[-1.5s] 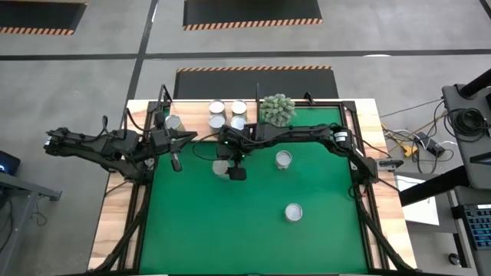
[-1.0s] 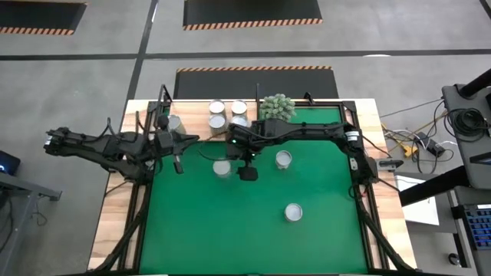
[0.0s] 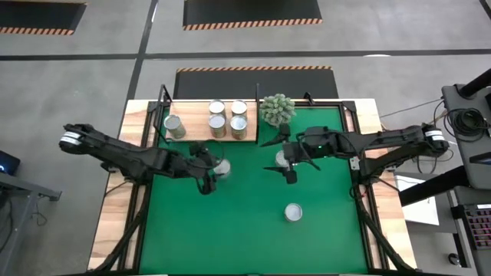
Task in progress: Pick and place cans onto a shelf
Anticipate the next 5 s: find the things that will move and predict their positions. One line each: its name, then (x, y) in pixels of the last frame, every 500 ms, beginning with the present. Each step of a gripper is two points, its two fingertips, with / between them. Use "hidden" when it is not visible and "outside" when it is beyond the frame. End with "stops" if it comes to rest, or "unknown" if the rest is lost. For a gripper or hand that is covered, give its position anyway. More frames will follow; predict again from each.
silver-topped can: (222, 168) (222, 168) (222, 168) (222, 168) (207, 140) (188, 112) (181, 104) (187, 109) (190, 111) stops
robot's left gripper: (220, 160)/(224, 172) (223, 156)/(229, 174) (219, 156)/(226, 173) (219, 158)/(226, 171) (212, 142)/(222, 155) (175, 99)/(190, 108) (177, 91)/(192, 96) (182, 98)/(196, 104) (183, 100)/(197, 106) (183, 100)/(198, 106) (181, 97)/(195, 107)

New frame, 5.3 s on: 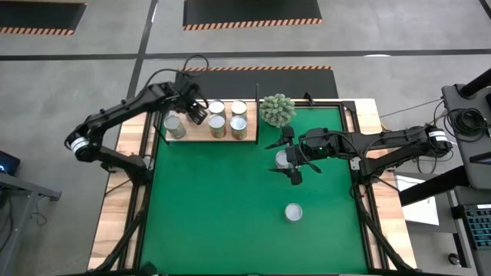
silver-topped can: (191, 112) (189, 112) (185, 111) (180, 111) (177, 110) stops
robot's left gripper: (191, 102)/(198, 108) (189, 105)/(190, 105) (183, 105)/(183, 105) (176, 107)/(176, 107) (175, 105)/(175, 105) (191, 107)/(191, 107) (195, 131)/(195, 131) (192, 129)/(192, 129) stops
robot's right gripper: (268, 169)/(265, 150) (269, 169)/(265, 150) (269, 169)/(266, 150) (269, 169)/(266, 150) (269, 169)/(266, 150) (269, 168)/(266, 149) (267, 165)/(265, 146) (281, 166)/(285, 151) (286, 172)/(291, 158) (282, 167)/(287, 153) (278, 168)/(282, 158)

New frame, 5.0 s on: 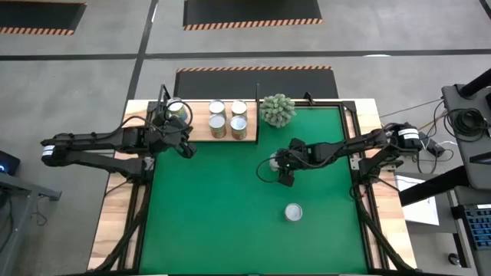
small silver can: (277, 163) (261, 167) (254, 169) (254, 169) (254, 169) (254, 169) (254, 169) (247, 163) (225, 142) (198, 113) hidden
robot's left gripper: (192, 127)/(192, 127) (196, 131)/(196, 131) (210, 149)/(210, 149) (233, 164)/(234, 166) (243, 159)/(249, 171) (251, 159)/(258, 174) (251, 162)/(258, 176) (246, 159)/(252, 172) (217, 129)/(226, 143) (192, 107)/(204, 116) (188, 106)/(200, 113)
robot's right gripper: (278, 168)/(282, 158) (266, 173)/(268, 164) (260, 175)/(261, 166) (263, 152)/(264, 141) (270, 146)/(272, 134) stops

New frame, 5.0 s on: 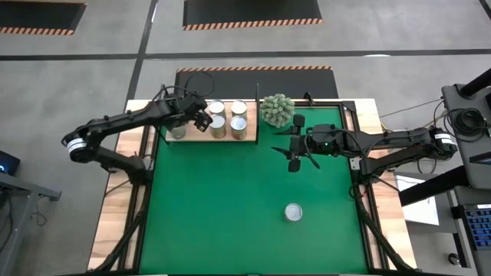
robot's left gripper: (188, 106)/(200, 113) (191, 109)/(202, 117) (191, 113)/(202, 120) (190, 115)/(201, 122) (191, 115)/(202, 122) (190, 114)/(203, 122) (192, 108)/(205, 118) (196, 114)/(196, 114) (196, 117)/(196, 117) stops

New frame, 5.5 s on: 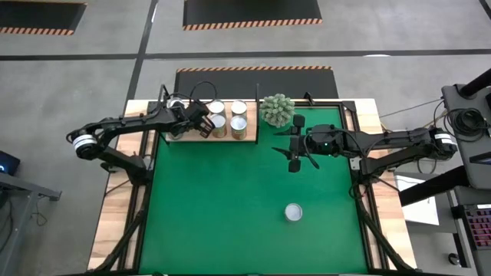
robot's left gripper: (198, 117)/(198, 117) (197, 114)/(197, 114) (183, 121)/(183, 121) (170, 126)/(170, 126) (173, 125)/(173, 126) (174, 123)/(174, 124) (204, 112)/(204, 112) (205, 108)/(205, 108) (208, 111)/(208, 111) (210, 109)/(210, 109) (215, 117)/(215, 117)

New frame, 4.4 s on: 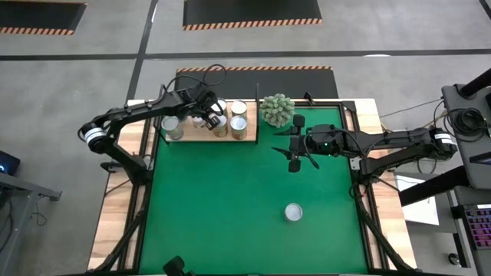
small silver can: (293, 212) (293, 212) (293, 212) (293, 212) (283, 206) (259, 190) (248, 181) (247, 181) hidden (216, 179) hidden
robot's left gripper: (210, 109)/(210, 109) (211, 113)/(211, 113) (225, 150)/(225, 150) (226, 176)/(226, 176) (225, 176)/(225, 176) (225, 173)/(225, 173) (241, 179)/(241, 179) (244, 176)/(244, 177) (217, 171)/(217, 171) (223, 175)/(223, 175) (221, 176)/(223, 184)
robot's right gripper: (272, 146)/(273, 135) (272, 146)/(273, 135) (273, 160)/(274, 150) (312, 204)/(313, 197) (309, 223)/(309, 223) (267, 195)/(267, 195) (267, 179)/(267, 179) (267, 177)/(267, 177) (267, 177)/(267, 177) (262, 176)/(262, 176) (261, 175)/(261, 175)

